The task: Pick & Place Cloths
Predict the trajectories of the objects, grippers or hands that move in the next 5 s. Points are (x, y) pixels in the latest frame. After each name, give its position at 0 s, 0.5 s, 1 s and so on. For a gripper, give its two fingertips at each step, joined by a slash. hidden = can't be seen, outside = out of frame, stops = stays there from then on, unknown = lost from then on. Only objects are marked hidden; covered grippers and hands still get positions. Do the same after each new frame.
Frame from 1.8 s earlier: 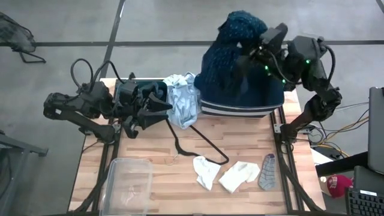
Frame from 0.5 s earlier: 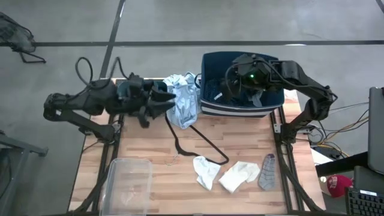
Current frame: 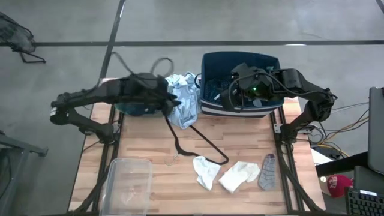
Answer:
light blue shirt: (182, 99) (182, 99) (182, 99) (182, 99) (181, 99) (176, 99) (170, 99) (163, 105) (165, 113) (170, 110) (188, 94)
robot's left gripper: (177, 97)/(181, 103) (181, 103)/(186, 108) (182, 106)/(186, 111) (184, 111)/(185, 112) (180, 106)/(180, 106) (168, 90)/(168, 90) (161, 76)/(161, 76) (161, 65)/(161, 65) (176, 72)/(176, 72) (163, 76)/(162, 77) (159, 79)/(155, 85)
robot's right gripper: (217, 89)/(228, 81) (217, 89)/(227, 82) (217, 91)/(227, 82) (218, 91)/(227, 82) (218, 90)/(226, 83) (207, 105)/(213, 95) (187, 117)/(195, 103) (172, 117)/(180, 104) (157, 120)/(162, 109) (168, 107)/(168, 106) (195, 70)/(195, 70)

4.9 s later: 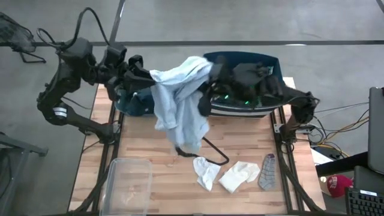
light blue shirt: (181, 99) (213, 76) (246, 54) (234, 78) (225, 88) stops
short white sock: (206, 172) (206, 172) (206, 172) (206, 172) (206, 172) (206, 172) (206, 172) (206, 172) (205, 171) (204, 160) (203, 144)
robot's left gripper: (158, 78)/(155, 82) (163, 85)/(161, 90) (169, 90)/(168, 95) (170, 89)/(168, 93) (170, 89)/(168, 93) (172, 92)/(172, 96) (177, 94)/(176, 98) (177, 93)/(176, 97) (177, 92)/(176, 96) (183, 100)/(182, 105) (199, 115)/(197, 123)
robot's right gripper: (188, 78)/(188, 78) (230, 33)/(230, 33) (264, 17)/(264, 17) (240, 65)/(240, 65) (222, 88)/(227, 84) (222, 118)/(228, 108) (213, 156)/(215, 146) (208, 180)/(208, 169) (209, 180)/(209, 174) (210, 163)/(210, 163) (209, 140)/(209, 140)

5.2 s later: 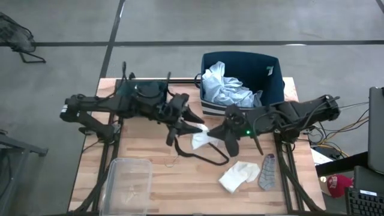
short white sock: (203, 137) (205, 137) (194, 145) (158, 168) (127, 186) (130, 188) (134, 188) stops
long off-white sock: (239, 175) (239, 175) (239, 175) (239, 175) (239, 175) (239, 175) (239, 175) (236, 177) (225, 178) (210, 168) (198, 151)
robot's left gripper: (204, 122)/(202, 130) (206, 128)/(205, 135) (203, 136)/(203, 137) (154, 169)/(154, 169) (128, 183)/(128, 185) (123, 179)/(124, 187) (130, 177)/(130, 187) (141, 174)/(141, 184) (162, 157)/(162, 168) (181, 143)/(182, 154) (188, 144)/(190, 155)
robot's right gripper: (208, 134)/(208, 134) (206, 129)/(206, 129) (204, 131)/(204, 130) (218, 145)/(221, 140) (224, 159)/(227, 153) (227, 164)/(232, 157) (235, 171)/(241, 163) (244, 174)/(249, 168) (232, 176)/(232, 176) (207, 162)/(207, 162) (197, 146)/(197, 145)

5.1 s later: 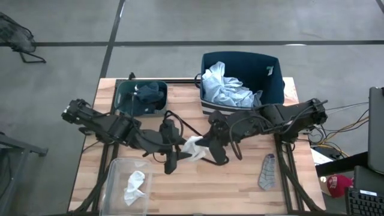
long off-white sock: (195, 148) (171, 163) (147, 178) (137, 186) (137, 188) (136, 190) stops
gray patterned sock: (268, 172) (268, 172) (268, 172) (268, 172) (268, 172) (268, 172) (267, 173) (262, 175) (249, 175) (220, 161) (196, 148)
robot's left gripper: (190, 143)/(191, 154) (194, 146)/(194, 147) (154, 176)/(154, 176) (123, 192)/(123, 193) (125, 187)/(127, 191) (132, 183)/(133, 193) (155, 159)/(153, 171) (160, 152)/(160, 164) (163, 136)/(165, 149) (177, 132)/(180, 143) (191, 138)/(194, 149)
robot's right gripper: (196, 144)/(196, 144) (195, 145)/(195, 145) (219, 148)/(222, 144) (239, 156)/(242, 150) (250, 163)/(252, 157) (258, 174)/(261, 169) (264, 175)/(268, 170) (263, 176)/(265, 174) (249, 178)/(249, 178) (220, 156)/(220, 156) (198, 146)/(198, 146)

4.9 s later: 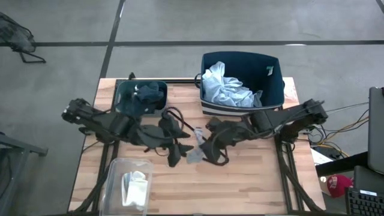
gray patterned sock: (197, 148) (194, 148) (191, 148) (174, 159) (153, 172) (132, 185) stops
robot's left gripper: (190, 136)/(193, 147) (194, 143)/(196, 155) (194, 151)/(194, 151) (140, 173)/(140, 173) (123, 181)/(124, 183) (134, 170)/(134, 177) (181, 127)/(181, 127) (162, 114)/(162, 115) (155, 115)/(155, 116) (145, 114)/(145, 115) (140, 113)/(140, 114)
robot's right gripper: (201, 147)/(201, 147) (193, 148)/(193, 147) (194, 152)/(194, 152) (205, 144)/(207, 140) (204, 146)/(208, 140) (207, 144)/(209, 139) (211, 122)/(211, 122) (228, 109)/(228, 109) (240, 112)/(240, 112) (244, 119)/(244, 119) (254, 130)/(254, 130)

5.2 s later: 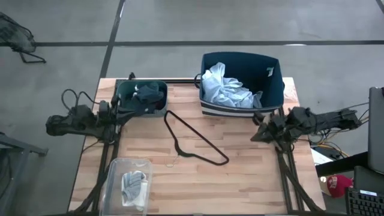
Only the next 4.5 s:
robot's left gripper: (141, 113)/(141, 114) (141, 112)/(141, 113) (147, 118)/(147, 119) (151, 122)/(151, 123) stops
robot's right gripper: (251, 140)/(251, 140) (239, 138)/(239, 138) (237, 125)/(237, 124) stops

